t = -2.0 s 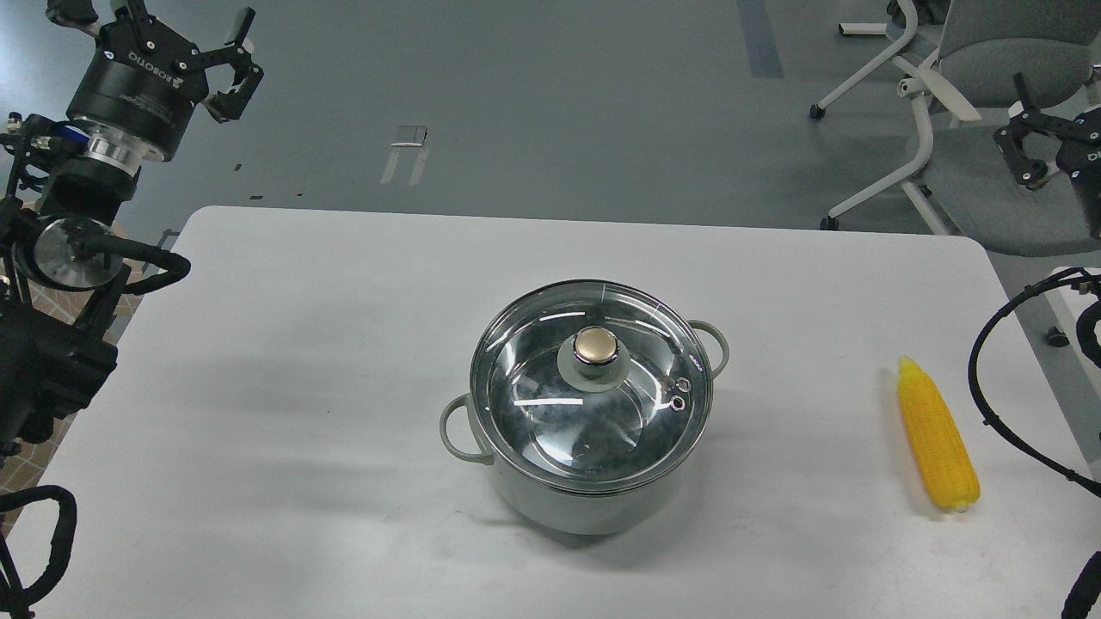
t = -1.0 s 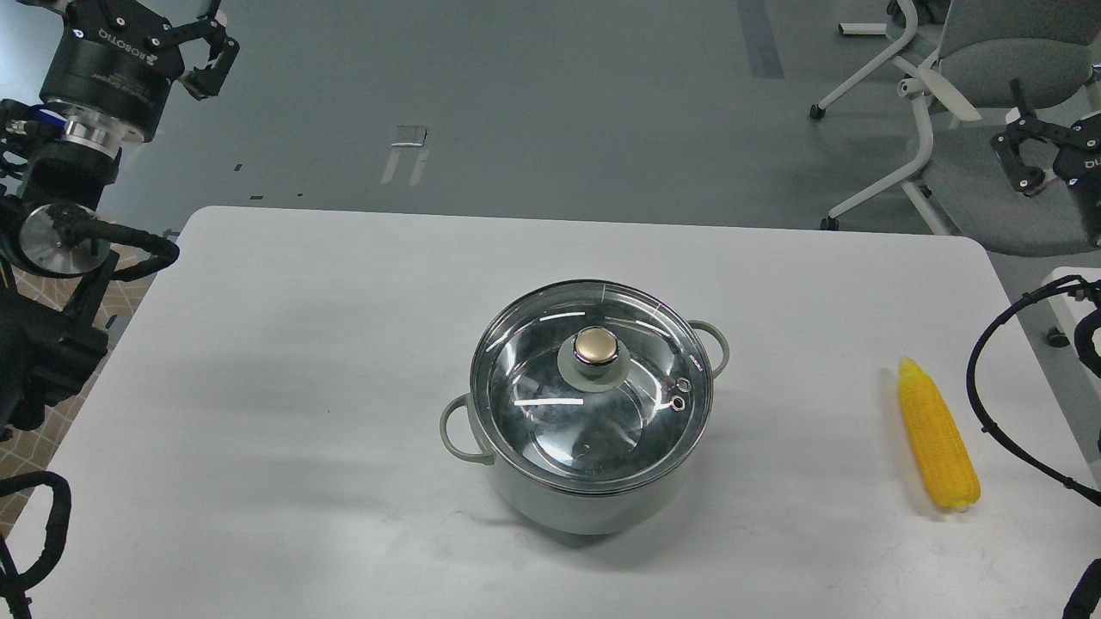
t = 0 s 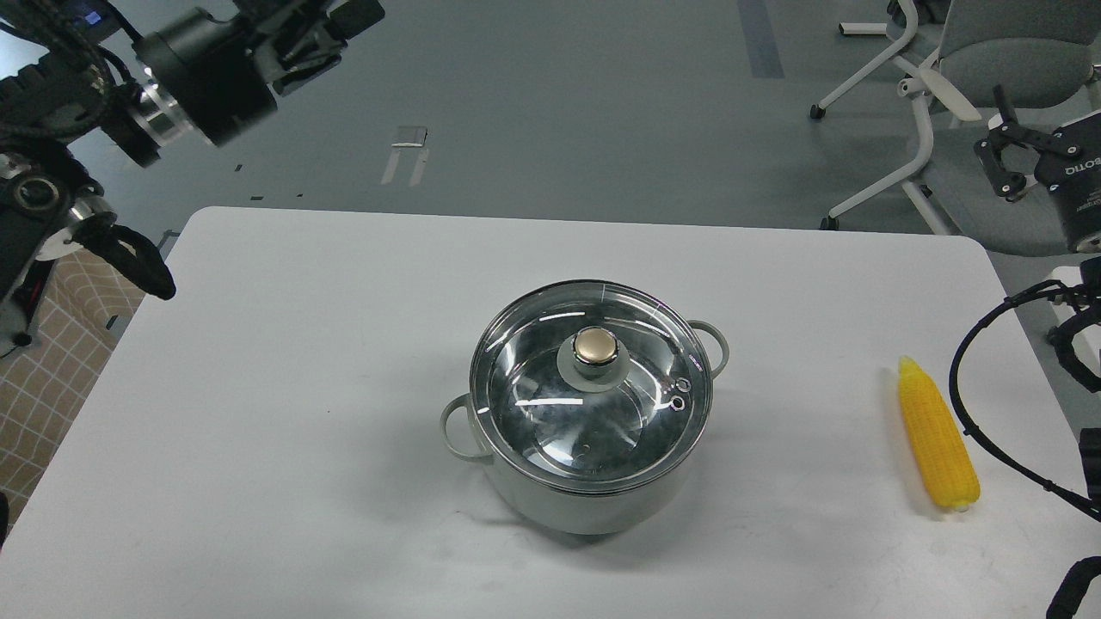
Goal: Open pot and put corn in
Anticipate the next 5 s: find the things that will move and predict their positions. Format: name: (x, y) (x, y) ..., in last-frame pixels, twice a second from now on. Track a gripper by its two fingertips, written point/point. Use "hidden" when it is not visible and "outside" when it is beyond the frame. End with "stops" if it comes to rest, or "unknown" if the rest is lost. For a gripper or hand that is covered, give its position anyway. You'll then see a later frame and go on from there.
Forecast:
glass pot lid with knob: (592, 385) (592, 385) (592, 385) (592, 385) (592, 385) (592, 384) (580, 372) (434, 330) (288, 288) (251, 347) (267, 374)
robot's left gripper: outside/(380, 0) (613, 226)/(567, 174) (647, 369)/(619, 303) (634, 368)/(605, 309) (624, 361)/(600, 317) (621, 360)/(603, 329) (627, 353)/(611, 323) (531, 252)/(513, 223) (304, 217)/(279, 198) (268, 307)/(243, 296) (284, 336)/(257, 324)
robot's right gripper: outside/(1009, 87) outside/(1020, 104) outside/(1033, 117) outside/(1033, 117) outside/(1033, 120) outside/(1030, 123) outside/(1029, 125) outside/(1029, 127) outside/(1023, 135) stops

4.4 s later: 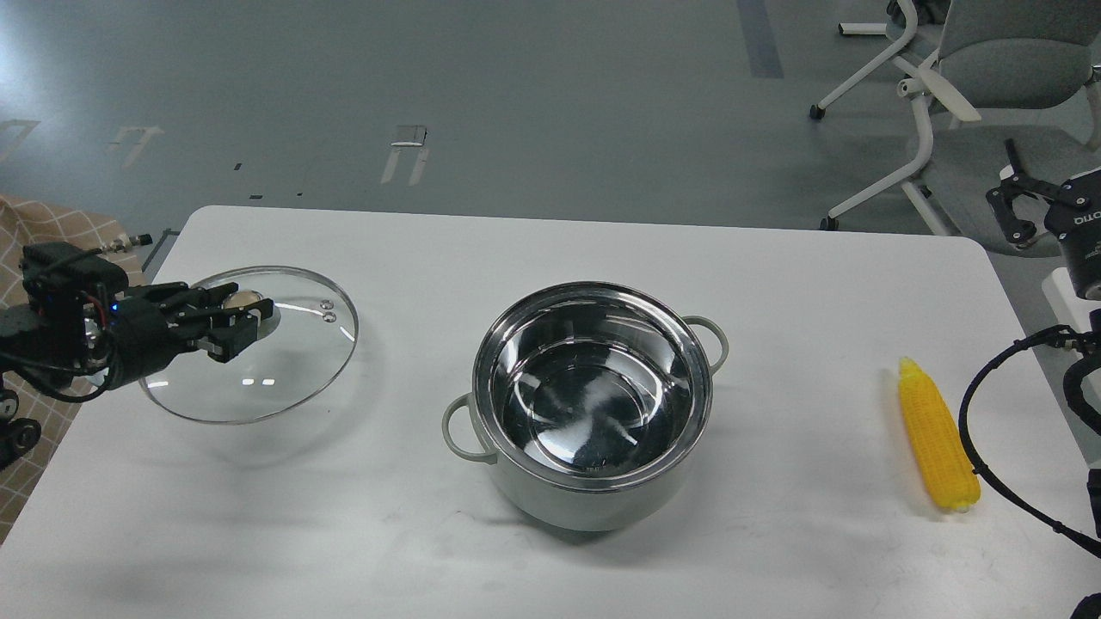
glass pot lid with knob: (249, 344) (265, 371) (280, 392) stops
yellow corn cob: (938, 437) (938, 437) (938, 437) (938, 437) (938, 437) (938, 437) (938, 437) (934, 408) (834, 336) (656, 289) (616, 349)
robot's left gripper: (268, 293)/(243, 282) (284, 333)/(257, 321) (290, 353)/(254, 339) (256, 232)/(202, 230) outside outside outside outside outside outside outside
robot's right gripper: outside/(1020, 139) outside/(1019, 142) outside/(1004, 162) outside/(1074, 179) outside (931, 330)/(997, 344) (916, 421)/(967, 427) (936, 440)/(936, 440) (917, 249)/(917, 249) (642, 276)/(647, 275) (588, 349)/(628, 334)

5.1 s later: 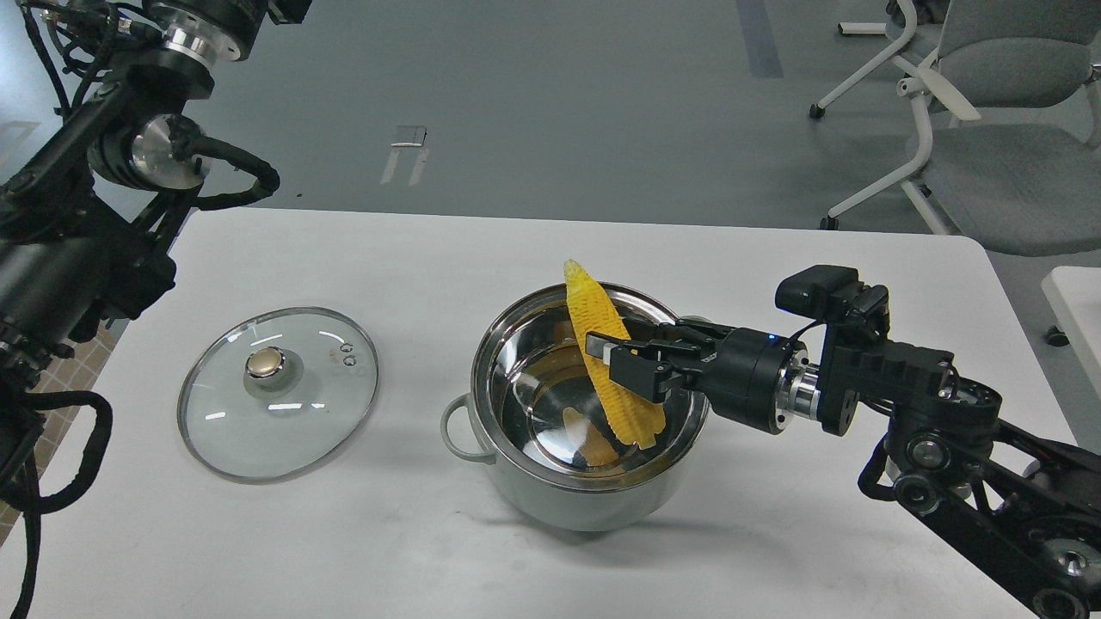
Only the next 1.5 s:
yellow corn cob: (614, 358) (602, 409) stops
robot's right gripper: (588, 351)/(635, 333) (590, 311)/(645, 293) outside outside

